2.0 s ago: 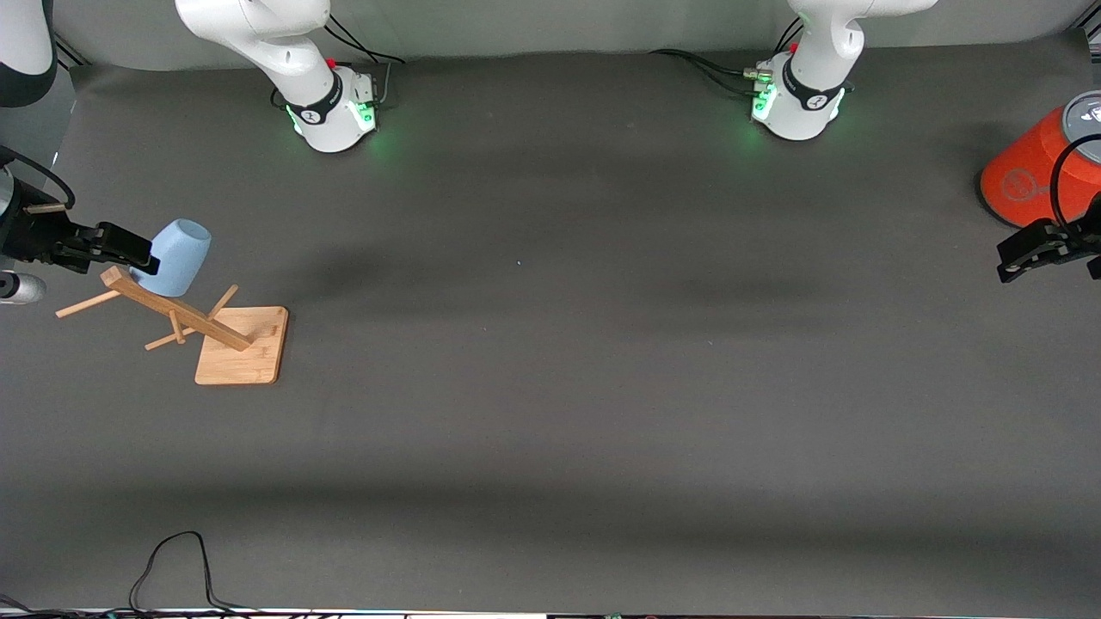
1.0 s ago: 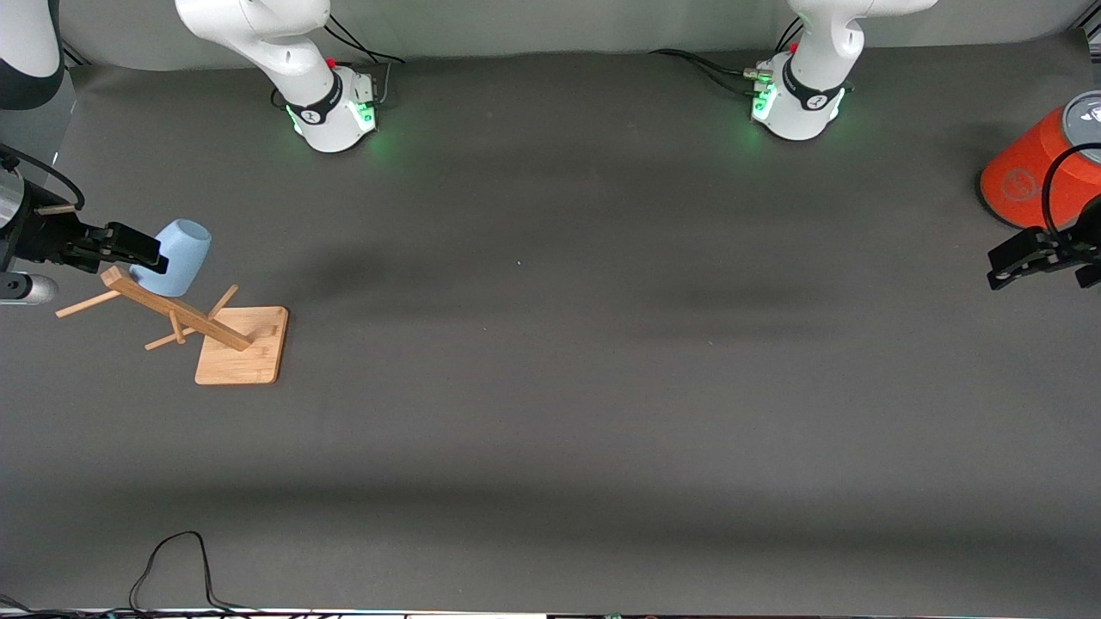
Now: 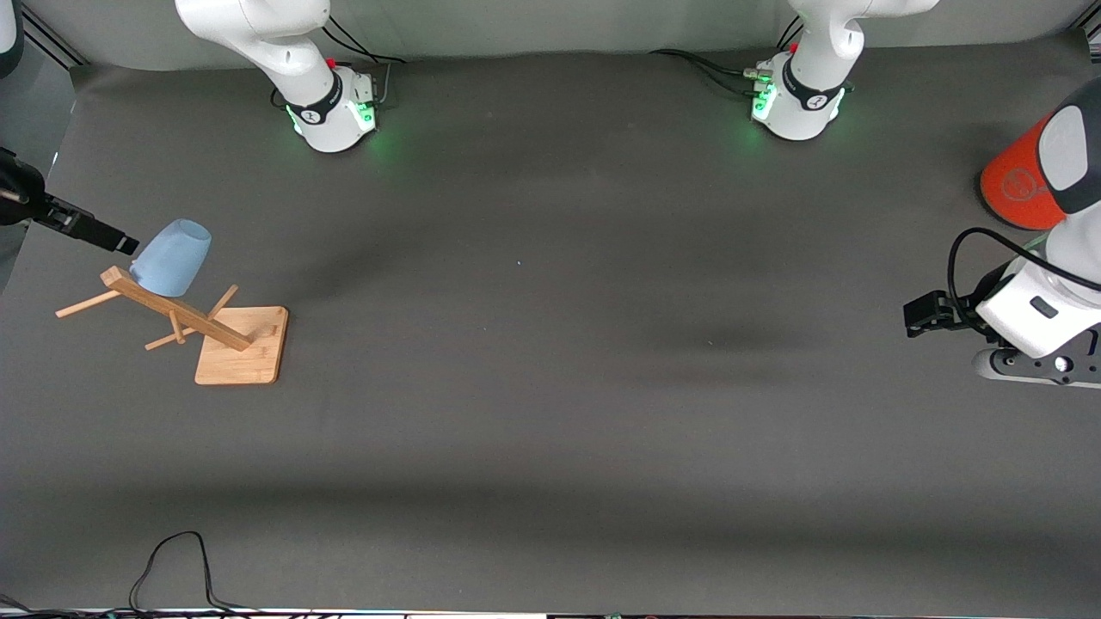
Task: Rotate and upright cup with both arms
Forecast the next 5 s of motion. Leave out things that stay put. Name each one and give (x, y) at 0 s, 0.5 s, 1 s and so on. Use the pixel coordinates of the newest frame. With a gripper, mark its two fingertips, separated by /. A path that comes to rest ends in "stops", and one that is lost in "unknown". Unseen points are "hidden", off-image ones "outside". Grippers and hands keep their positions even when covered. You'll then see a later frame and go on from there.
light blue cup: (172, 258) (172, 258) (171, 257) (168, 254) (167, 254) (172, 241) (208, 210) (308, 191) (469, 223) (557, 256) (594, 270)
robot's right gripper: (85, 223)/(132, 248) (109, 223)/(148, 255) (150, 230)/(183, 261) (159, 241)/(191, 272) (166, 246)/(192, 272) (169, 236)/(196, 263) (190, 194)/(217, 225) (306, 178)/(328, 215) (471, 206)/(484, 248) (553, 245)/(558, 284) (590, 256)/(593, 291)

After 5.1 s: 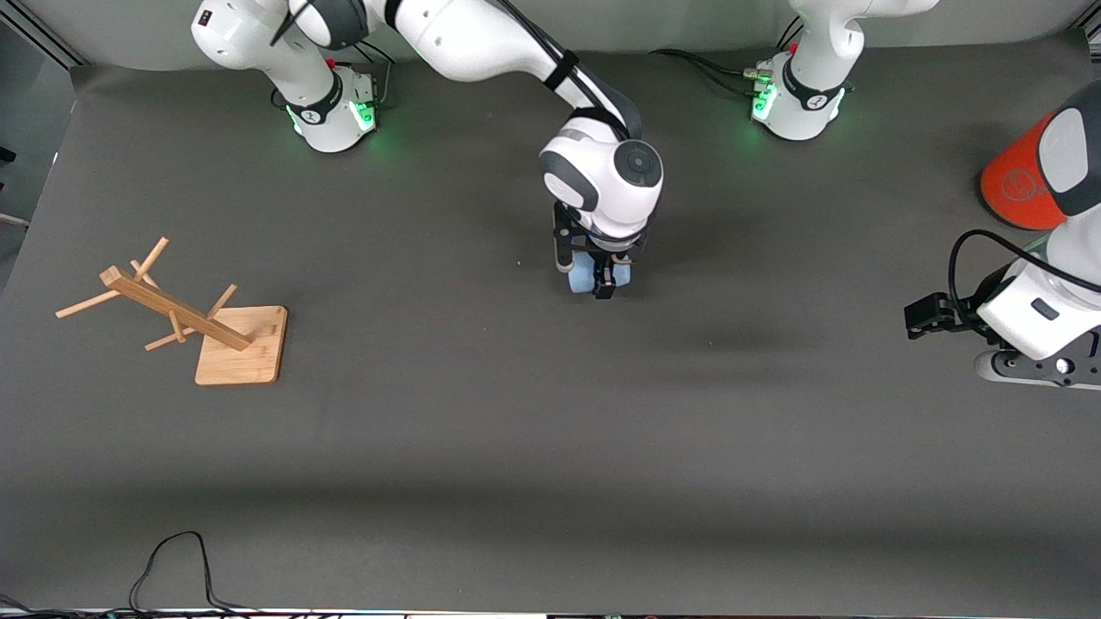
light blue cup: (600, 272) (606, 274) (611, 278) (612, 281) (612, 288) stops
robot's left gripper: (913, 333)/(986, 338) (912, 333)/(985, 338) (912, 333)/(985, 338) (904, 332)/(977, 338) (890, 330)/(963, 338) (858, 326)/(930, 336) (751, 305)/(822, 307) (589, 286)/(649, 278) (551, 278)/(601, 272) (558, 271)/(597, 273) (567, 276)/(599, 283)
robot's right gripper: (593, 259)/(596, 292) (600, 263)/(603, 296) (601, 262)/(605, 300) (606, 263)/(610, 302) (581, 230)/(588, 275) (463, 213)/(485, 266) (287, 216)/(330, 264) (138, 223)/(192, 253) (94, 250)/(149, 265) (92, 275)/(154, 277) (91, 287)/(154, 284)

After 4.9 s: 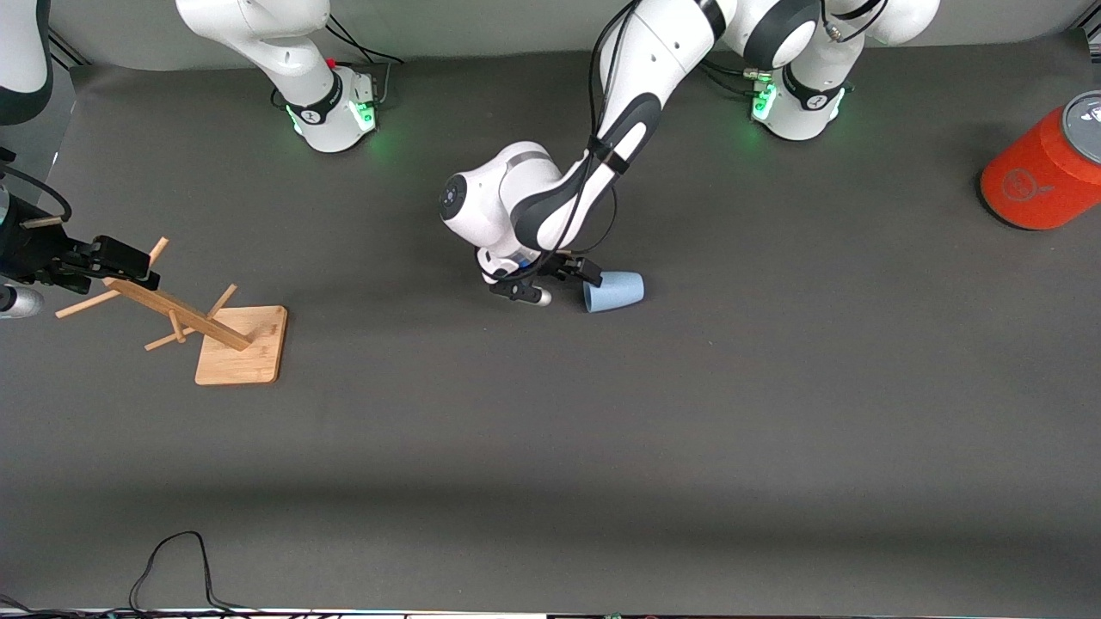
light blue cup: (612, 291) (614, 299) (616, 309) (604, 330) (589, 346) (582, 349) (587, 346) (600, 341) stops
robot's left gripper: (565, 275)/(598, 281) (575, 280)/(602, 294) (587, 287)/(607, 304) (598, 294)/(606, 302) (604, 301)/(604, 301) (584, 290)/(599, 305) (549, 291)/(578, 308) (554, 307)/(576, 325) (572, 305)/(586, 330) (584, 303)/(597, 330) (589, 310)/(598, 334)

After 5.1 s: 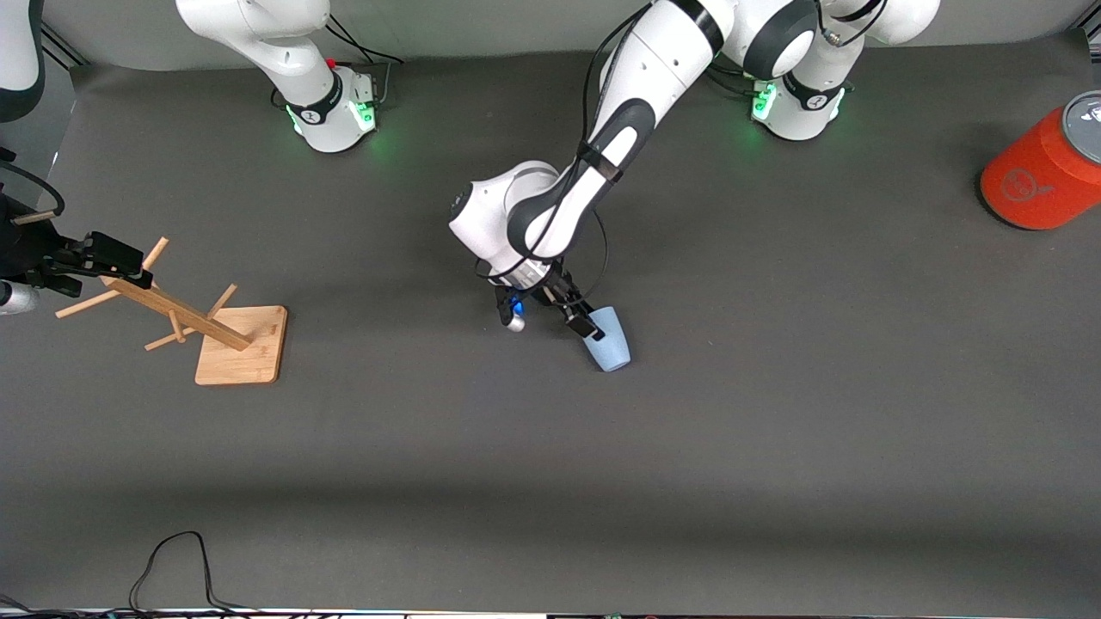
light blue cup: (606, 339) (609, 337) (612, 347) (612, 358) (607, 364) (591, 351) (572, 324) (566, 317) stops
robot's left gripper: (590, 314)/(600, 336) (600, 333)/(602, 339) (616, 353)/(618, 356) (621, 358)/(626, 361) (629, 377)/(635, 377) (614, 353)/(619, 353) (584, 321)/(588, 320) (572, 324)/(594, 322) (593, 335)/(648, 327) (717, 391)/(780, 387) (766, 389)/(832, 387)

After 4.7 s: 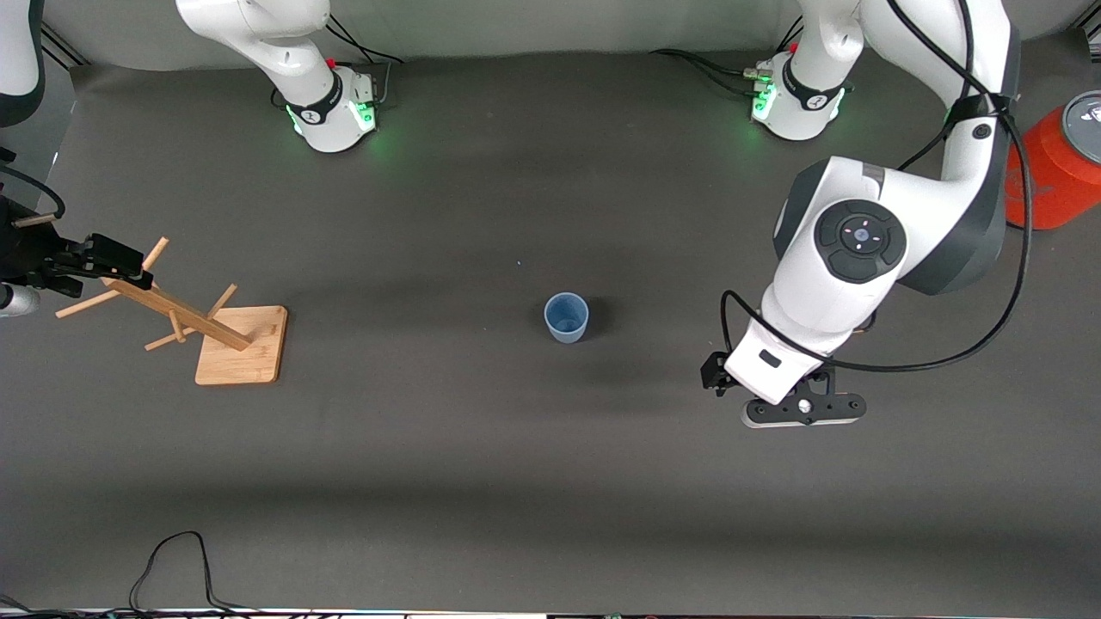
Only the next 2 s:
robot's left gripper: (721, 390)/(784, 386) (804, 387)/(872, 384) (874, 348)/(947, 349) (954, 296)/(1027, 292) (967, 280)/(1040, 278)

